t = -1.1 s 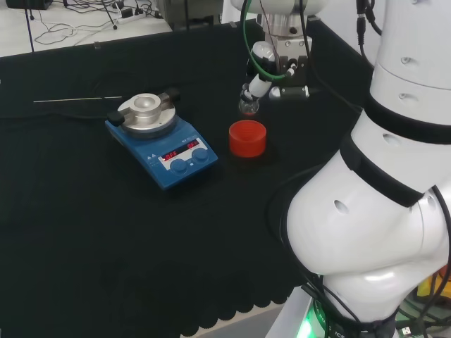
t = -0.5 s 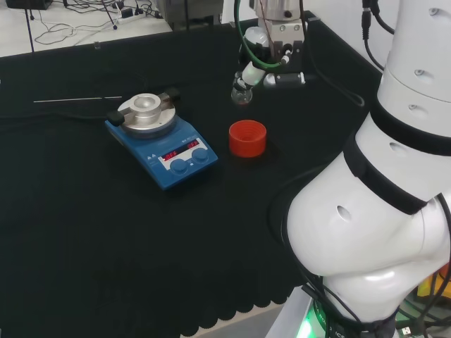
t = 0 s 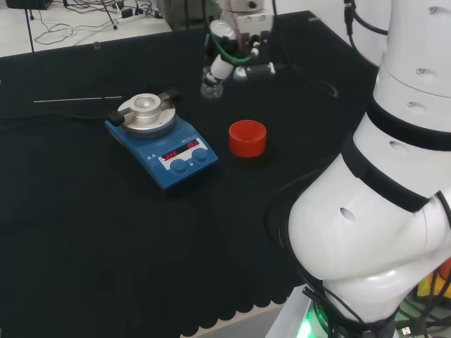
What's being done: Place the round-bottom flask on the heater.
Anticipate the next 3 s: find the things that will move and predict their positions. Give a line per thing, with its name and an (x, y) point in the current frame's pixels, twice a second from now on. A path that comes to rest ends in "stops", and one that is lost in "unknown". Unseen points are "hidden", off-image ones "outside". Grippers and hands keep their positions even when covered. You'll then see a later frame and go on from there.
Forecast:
round-bottom glass flask: (211, 86) (179, 84) (154, 88) (143, 92) (142, 97) (144, 98) (147, 98)
robot's hand: (213, 76) (179, 71) (151, 75) (142, 80) (140, 84) (141, 85) (147, 85)

